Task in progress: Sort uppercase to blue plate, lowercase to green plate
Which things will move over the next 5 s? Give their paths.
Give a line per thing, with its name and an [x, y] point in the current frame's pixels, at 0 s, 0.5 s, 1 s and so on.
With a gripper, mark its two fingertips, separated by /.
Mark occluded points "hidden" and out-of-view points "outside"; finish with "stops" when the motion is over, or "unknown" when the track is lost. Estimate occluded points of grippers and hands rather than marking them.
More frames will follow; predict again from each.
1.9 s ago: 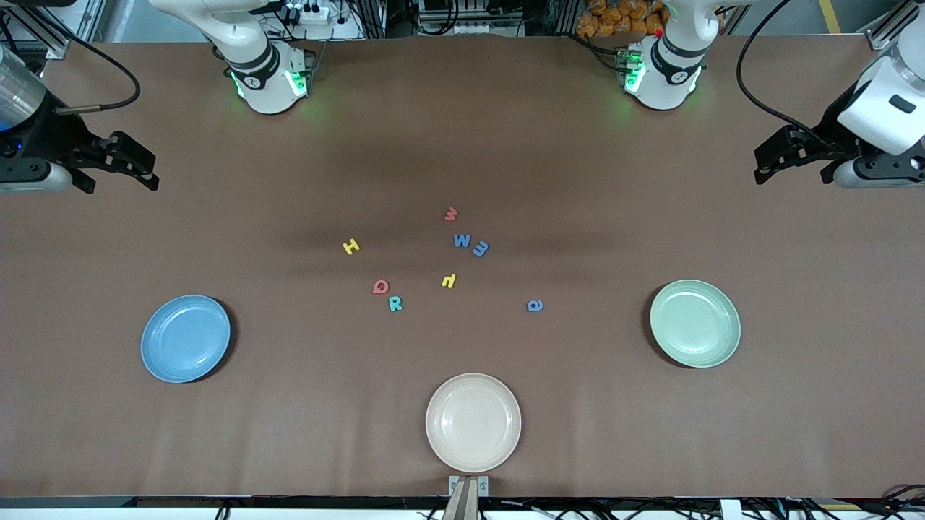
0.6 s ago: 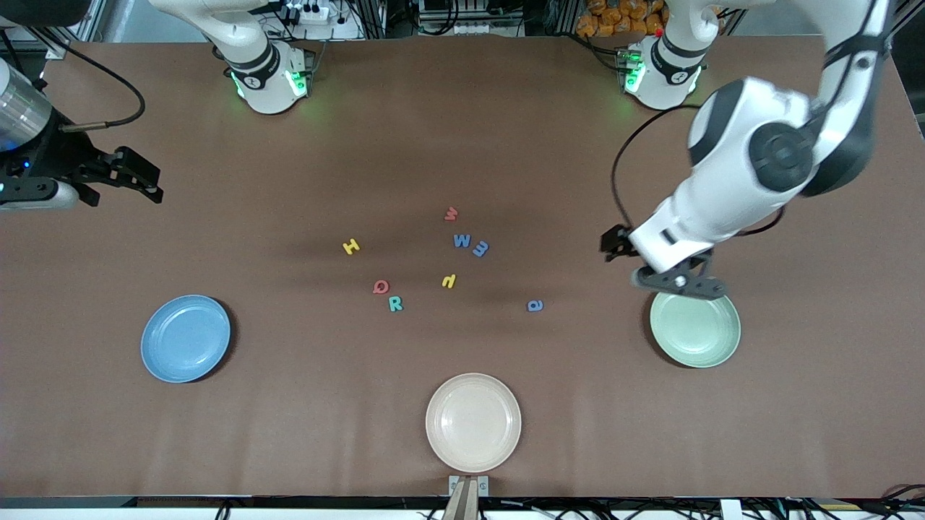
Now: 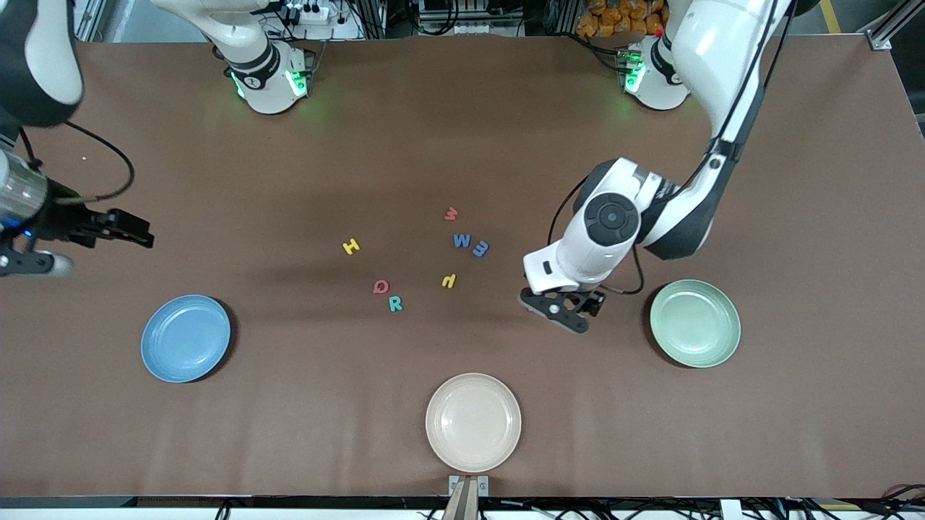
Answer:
robot's left gripper: [538, 288]/[577, 308] [523, 288]/[546, 320] [521, 279]/[534, 312] [530, 284]/[539, 312] [534, 292]/[539, 310] [565, 313]/[569, 323] [677, 318]/[685, 328] [716, 312]/[732, 326] [703, 323]/[741, 355] [598, 305]/[631, 333] [524, 267]/[550, 296]
robot's right gripper: [97, 242]/[150, 242] [226, 287]/[274, 276] [305, 290]/[346, 274] [336, 280]/[374, 269] [336, 268]/[373, 278] [343, 276]/[377, 290] [348, 278]/[380, 294] [353, 276]/[384, 292] [357, 276]/[388, 292] [369, 282]/[386, 292] [372, 286]/[384, 293]

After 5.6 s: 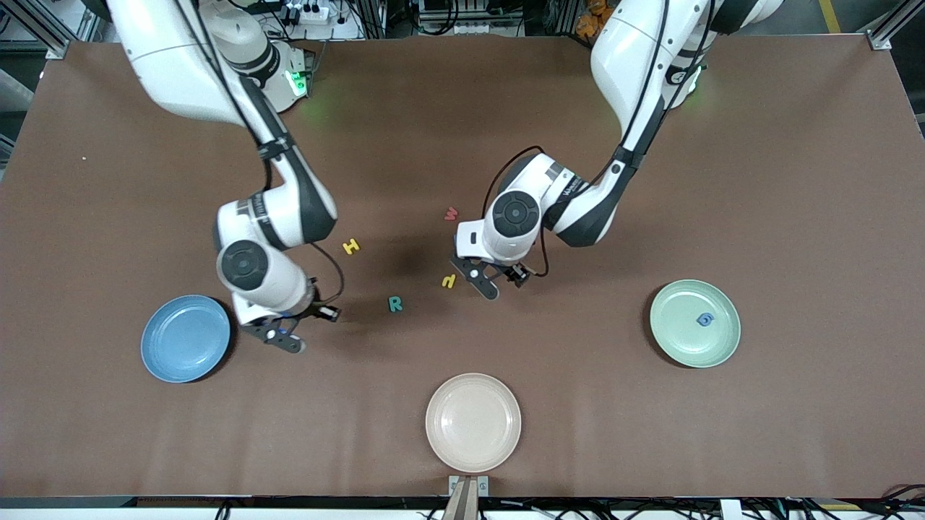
robot's left gripper: [484, 252]/[509, 277] [473, 243]/[495, 264] [470, 241]/[491, 260] [474, 243]/[490, 258] [488, 254]/[496, 261] [612, 312]/[621, 320] [683, 321]/[694, 329] [675, 310]/[701, 326] [619, 304]/[656, 325] [519, 278]/[556, 294] [455, 270]/[491, 283]
robot's right gripper: [315, 309]/[329, 315] [216, 331]/[232, 331] [149, 338]/[170, 333] [136, 339]/[181, 330] [187, 337]/[231, 333] [267, 325]/[308, 324] [351, 311]/[390, 311] [378, 301]/[414, 304] [381, 303]/[414, 305] [392, 306]/[406, 307] [351, 330]/[365, 330]

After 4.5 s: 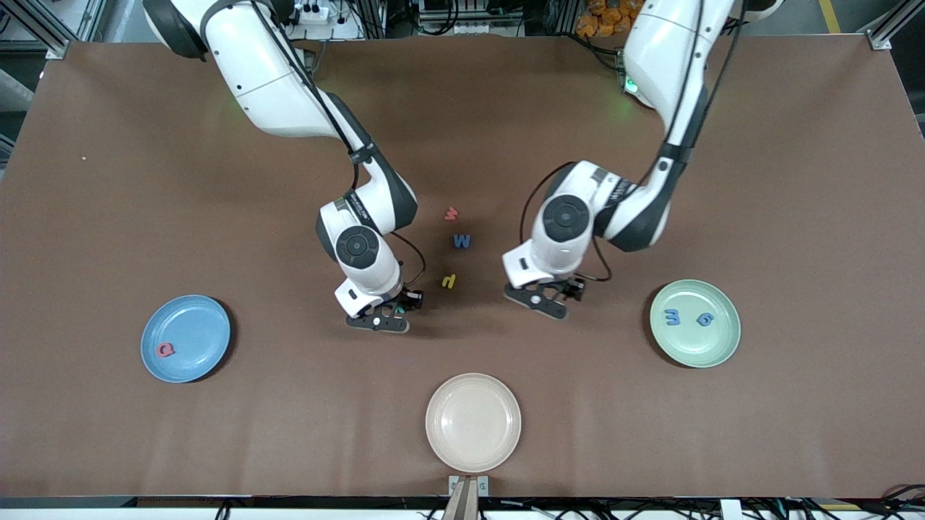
teal uppercase R: hidden hidden [273, 357] hidden hidden [172, 357] stops
robot's left gripper: [527, 280]/[564, 296] [459, 270]/[495, 283] [432, 273]/[462, 284] [426, 274]/[450, 284] [431, 278]/[454, 287] [433, 280]/[454, 288] [443, 286]/[447, 287] [496, 312]/[500, 313] [632, 333]/[637, 336] [675, 315]/[680, 317] [650, 311]/[683, 325]
robot's right gripper: [393, 305]/[406, 307] [361, 325]/[375, 326] [222, 362]/[238, 358] [173, 356]/[199, 347] [216, 330]/[256, 316] [311, 297]/[345, 278] [338, 272]/[370, 253] [338, 263]/[369, 243] [336, 258]/[366, 238] [346, 252]/[359, 244] [335, 261]/[346, 255]

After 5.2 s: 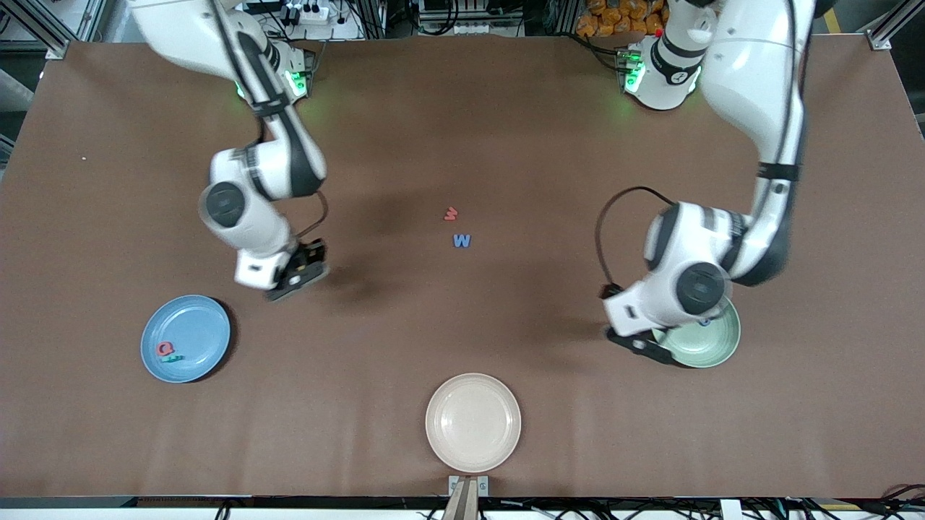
red lowercase w: [451, 214] [451, 214] hidden hidden hidden hidden hidden hidden hidden hidden [694, 345]
robot's left gripper: [610, 301]/[649, 317] [484, 242]/[523, 253] [430, 209]/[468, 215] [429, 209]/[464, 216] [433, 209]/[465, 217] [437, 213]/[462, 220] [445, 217]/[454, 219] [486, 249]/[497, 251] [628, 298]/[640, 302] [715, 309]/[729, 314] [721, 309]/[770, 326]
robot's right gripper: [302, 276]/[315, 270] [178, 325]/[192, 317] [169, 349]/[200, 330] [138, 367]/[182, 344] [133, 374]/[179, 355] [183, 364]/[227, 362] [230, 356]/[272, 357] [271, 334]/[312, 335] [353, 300]/[394, 302] [424, 262]/[461, 260] [439, 250]/[475, 248]

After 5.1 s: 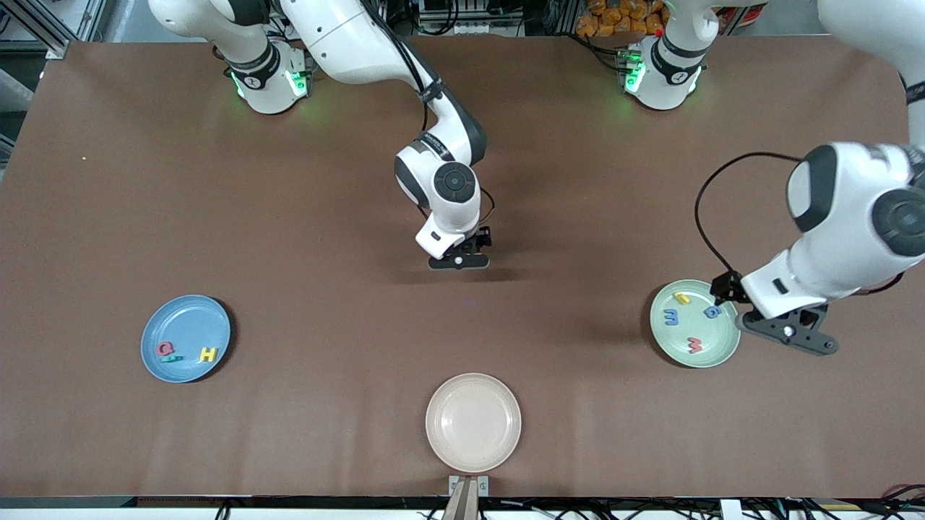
robot's left gripper: [717, 302]/[768, 318] [721, 252]/[778, 257] [741, 221]/[799, 217] [756, 204]/[816, 199] [754, 202]/[813, 197] [756, 201]/[816, 195] [754, 199]/[814, 194] [755, 197]/[814, 192] [756, 198]/[816, 192] [759, 197]/[819, 192] [763, 196]/[823, 191]
robot's right gripper: [440, 249]/[476, 247] [441, 243]/[477, 243] [445, 245]/[478, 244] [457, 247]/[470, 246] [447, 254]/[461, 254] [307, 321]/[323, 318] [175, 343]/[192, 338] [148, 343]/[184, 333] [94, 300]/[146, 291] [41, 250]/[104, 241] [25, 220]/[92, 212]

